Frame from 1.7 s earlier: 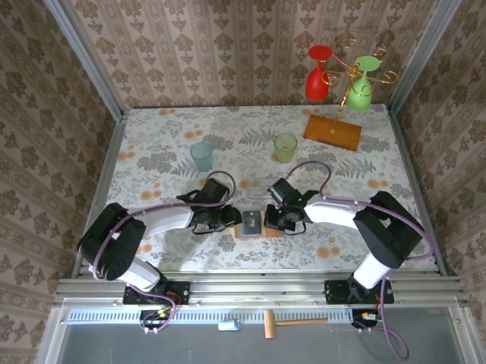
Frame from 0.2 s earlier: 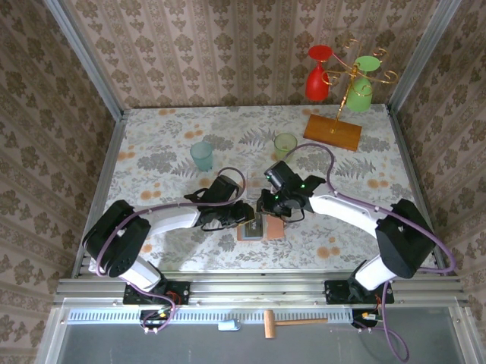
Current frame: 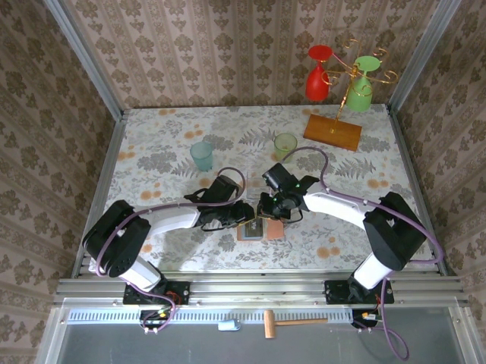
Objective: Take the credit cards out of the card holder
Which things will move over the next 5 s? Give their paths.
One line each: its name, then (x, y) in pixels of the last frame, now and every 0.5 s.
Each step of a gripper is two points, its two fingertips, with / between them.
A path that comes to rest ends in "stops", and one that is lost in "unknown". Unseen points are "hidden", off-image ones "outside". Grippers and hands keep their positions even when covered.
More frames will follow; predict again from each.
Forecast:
robot's right gripper: (260, 214)/(262, 215) (263, 221)/(266, 222) (257, 222)/(260, 223) (257, 223)/(261, 224) (257, 223)/(262, 225) (260, 223)/(265, 225) (262, 221)/(268, 223) (259, 220)/(264, 222) (254, 226)/(258, 228) stops

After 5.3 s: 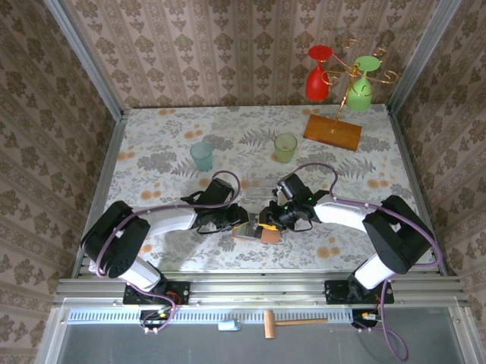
black VIP credit card: (255, 226) (255, 226) (255, 226) (254, 226) (253, 225) (253, 225) (253, 225) (253, 225) (261, 224) (268, 214) (273, 203)
robot's left gripper: (243, 222)/(247, 220) (243, 222)/(247, 220) (244, 221)/(248, 219) (244, 222)/(247, 221) (242, 223)/(246, 221) (241, 223)/(245, 221) (242, 223)/(245, 221) (241, 223)/(245, 221) (238, 222)/(242, 221) (237, 223)/(243, 220) (223, 213)/(231, 209)
robot's right gripper: (259, 223)/(264, 225) (262, 225)/(266, 227) (262, 225)/(266, 227) (259, 223)/(262, 224) (261, 222)/(262, 223) (260, 222)/(262, 223) (258, 222)/(260, 223) (260, 222)/(260, 223) (269, 220)/(269, 220) (272, 210)/(272, 210) (278, 195)/(278, 195)

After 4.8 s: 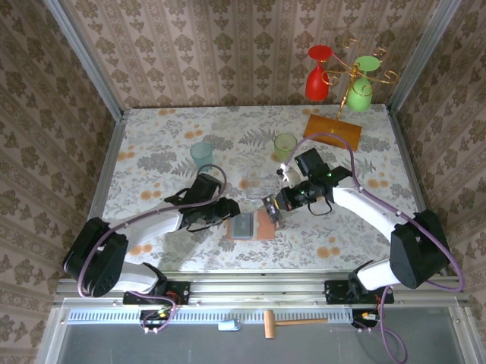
black VIP credit card: (272, 209) (274, 194) (273, 188) (270, 184) (266, 181) (264, 179) (264, 184) (264, 191) stops
robot's left gripper: (232, 215)/(238, 212) (221, 221)/(229, 217) (228, 225)/(234, 222) (230, 225)/(236, 222) (226, 221)/(232, 217) (220, 217)/(226, 213) (216, 220)/(222, 216) (215, 220)/(221, 216) (214, 221)/(220, 217) (215, 219)/(221, 215) (225, 216)/(231, 212)
robot's right gripper: (277, 204)/(277, 204) (278, 188)/(278, 188) (275, 179)/(275, 179) (272, 179)/(272, 179) (267, 175)/(267, 175) (265, 173)/(265, 173) (264, 180)/(264, 180) (262, 185)/(262, 185) (260, 185)/(260, 181) (258, 179)/(259, 173) (258, 175)/(264, 171)

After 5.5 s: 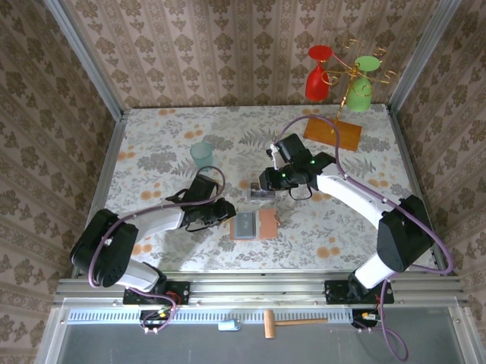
robot's left gripper: (231, 216)/(235, 214) (229, 225)/(231, 224) (230, 223)/(231, 223) (232, 224)/(233, 224) (231, 227)/(232, 227) (231, 227)/(232, 227) (231, 227)/(232, 227) (230, 228)/(232, 227) (230, 228)/(232, 227) (233, 220)/(236, 218) (240, 221)/(244, 218)
robot's right gripper: (262, 184)/(268, 183) (255, 200)/(260, 200) (251, 209)/(257, 210) (250, 210)/(256, 210) (243, 216)/(251, 216) (239, 222)/(249, 224) (241, 224)/(251, 225) (244, 225)/(253, 226) (247, 225)/(257, 226) (249, 223)/(258, 225) (250, 222)/(258, 225)

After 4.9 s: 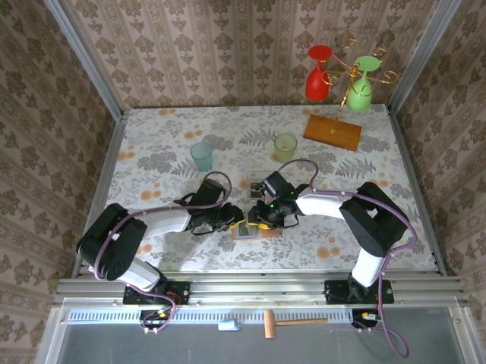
robot's left gripper: (239, 221)/(243, 219) (242, 219)/(246, 216) (245, 217)/(249, 214) (247, 216)/(252, 212) (249, 218)/(255, 214) (253, 217)/(257, 213) (261, 214)/(268, 209) (269, 217)/(277, 211) (267, 211)/(275, 205) (256, 206)/(263, 200) (250, 208)/(257, 201)
robot's right gripper: (250, 222)/(258, 225) (251, 222)/(258, 224) (252, 219)/(259, 221) (259, 223)/(262, 225) (261, 223)/(263, 224) (262, 215)/(267, 218) (278, 201)/(283, 204) (286, 210)/(293, 214) (283, 219)/(293, 225) (275, 221)/(284, 226) (272, 213)/(279, 217)

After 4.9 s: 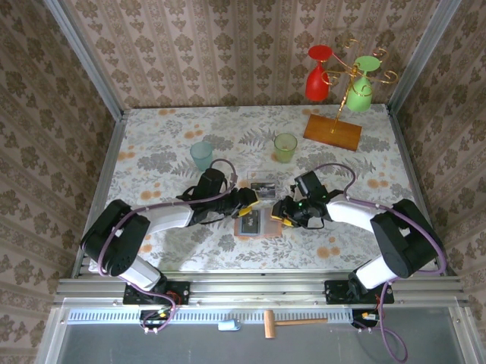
robot's left gripper: (251, 207)/(259, 200) (248, 210)/(255, 203) (239, 216)/(246, 212) (244, 217)/(247, 215) (245, 219)/(248, 218) stops
robot's right gripper: (273, 215)/(280, 220) (272, 212)/(280, 216) (274, 205)/(283, 208) (257, 209)/(263, 212) (252, 213)/(257, 215) (250, 215)/(255, 217) (250, 217)/(255, 219) (250, 218)/(257, 220) (253, 218)/(260, 220) (255, 216)/(262, 218) (257, 216)/(264, 218)

